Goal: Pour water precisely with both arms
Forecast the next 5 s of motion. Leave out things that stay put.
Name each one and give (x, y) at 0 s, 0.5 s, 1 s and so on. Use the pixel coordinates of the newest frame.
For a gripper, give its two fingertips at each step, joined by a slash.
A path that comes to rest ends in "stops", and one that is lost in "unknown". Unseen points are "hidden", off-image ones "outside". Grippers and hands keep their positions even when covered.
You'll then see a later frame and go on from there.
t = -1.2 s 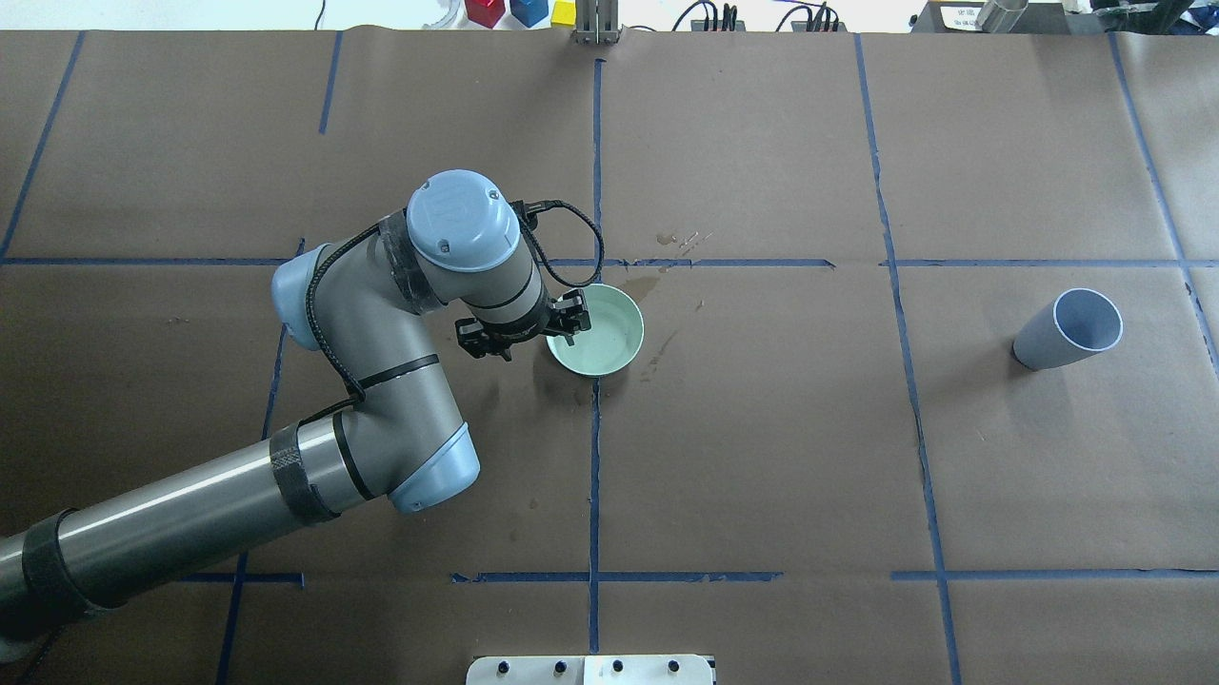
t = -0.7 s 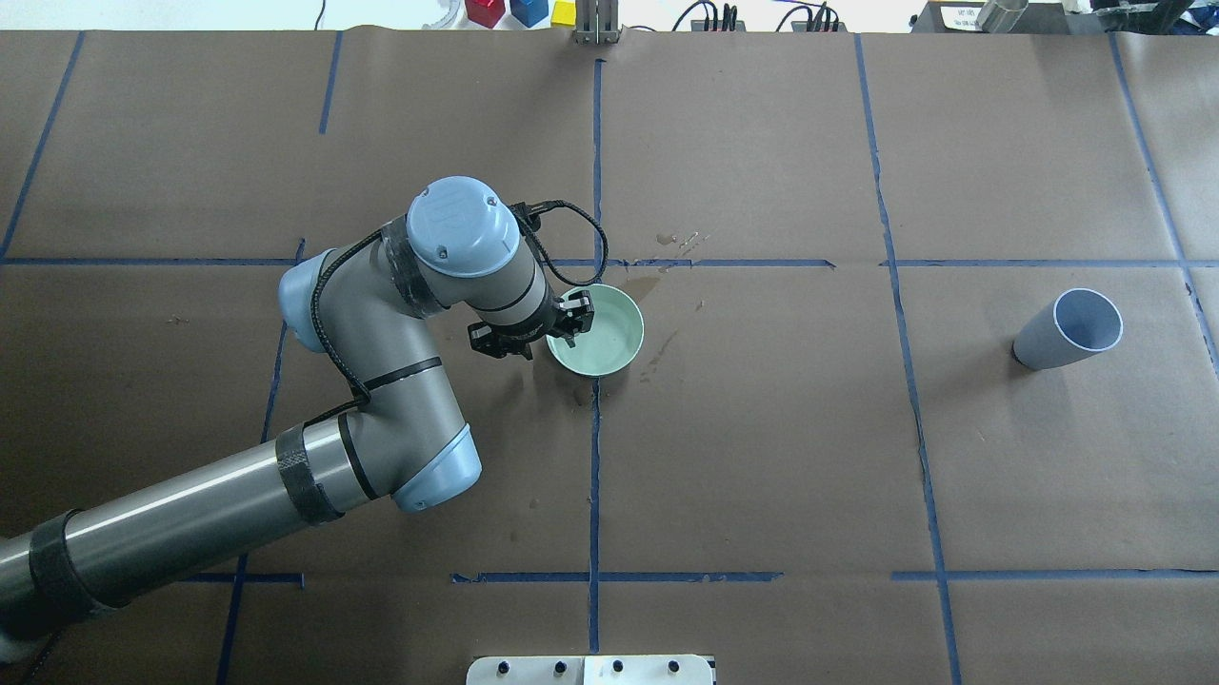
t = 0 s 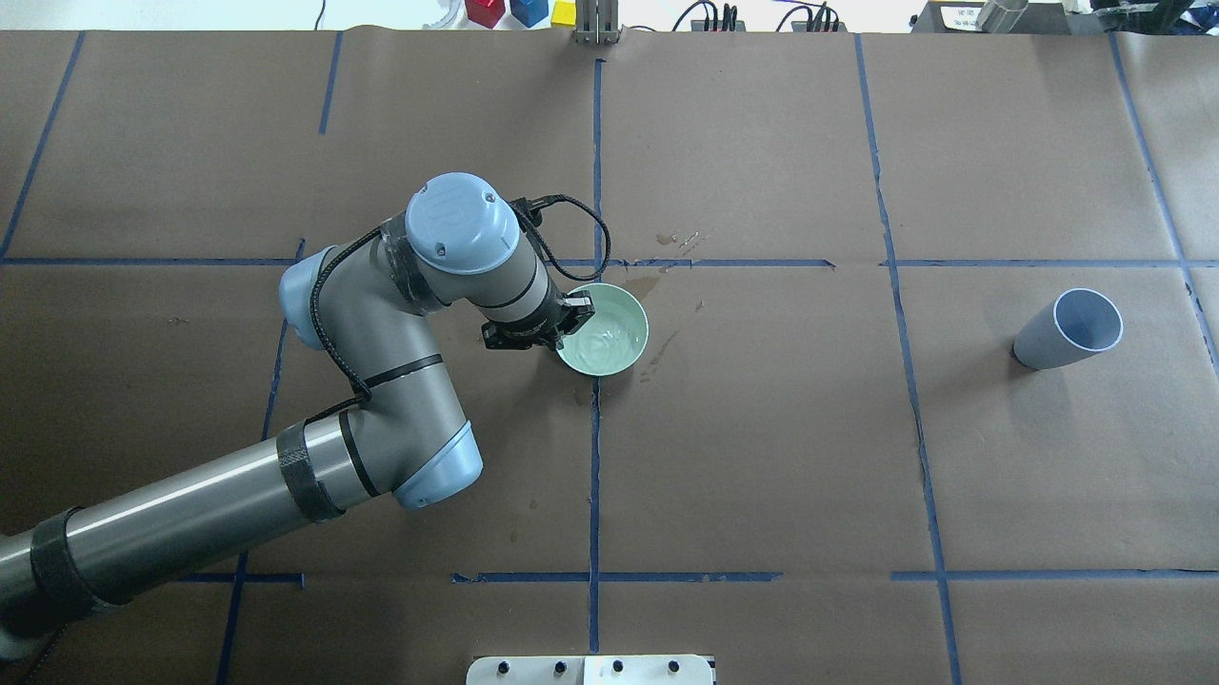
pale green bowl: (602, 331) (596, 316) (529, 271) (378, 256) (214, 260) (66, 307) (55, 321) (70, 320) (84, 319) (98, 321) (111, 329)
robot's left gripper: (555, 344)/(557, 344) (544, 316)/(545, 316) (482, 286)/(483, 286) (324, 267)/(326, 266) (121, 269)/(122, 269) (10, 311)/(11, 311) (3, 323)/(4, 323) (8, 315)/(9, 315) (23, 314)/(25, 314) (54, 327)/(55, 327) (64, 334)/(68, 334)

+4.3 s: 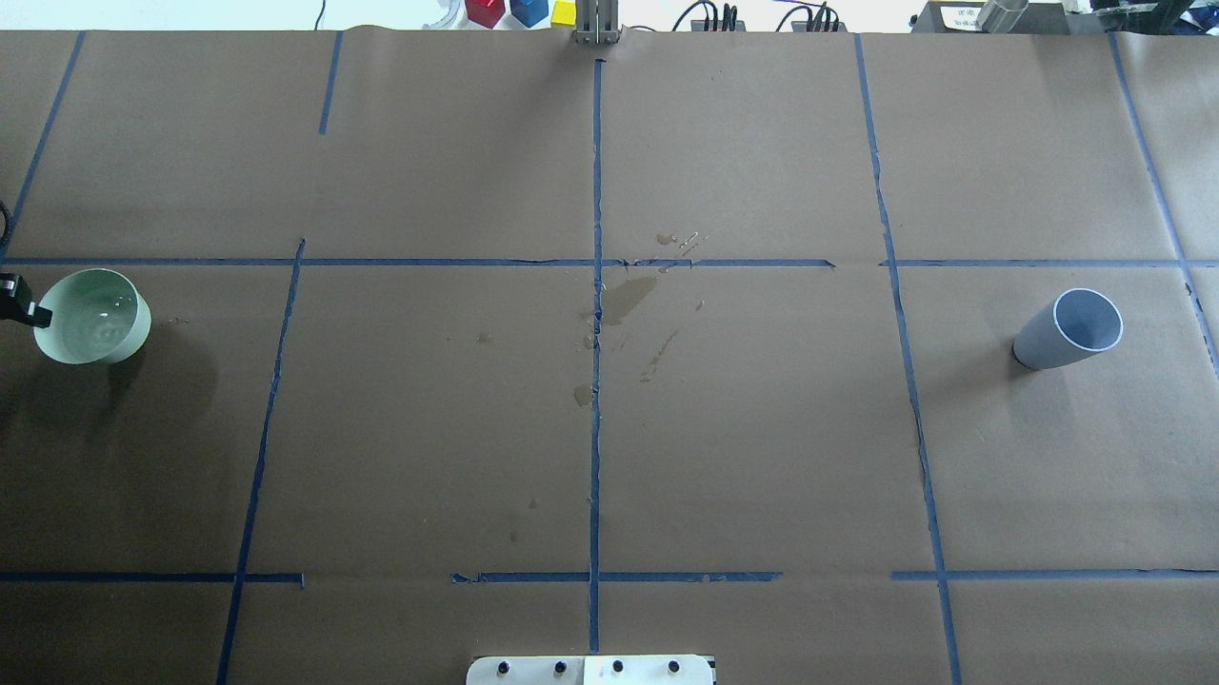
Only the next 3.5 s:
pale green bowl: (93, 318) (106, 326) (119, 334) stops
robot's left gripper: (42, 321)/(43, 321) (62, 332)/(63, 331) (66, 337)/(77, 336) (67, 327)/(92, 325) outside/(25, 308) outside outside outside

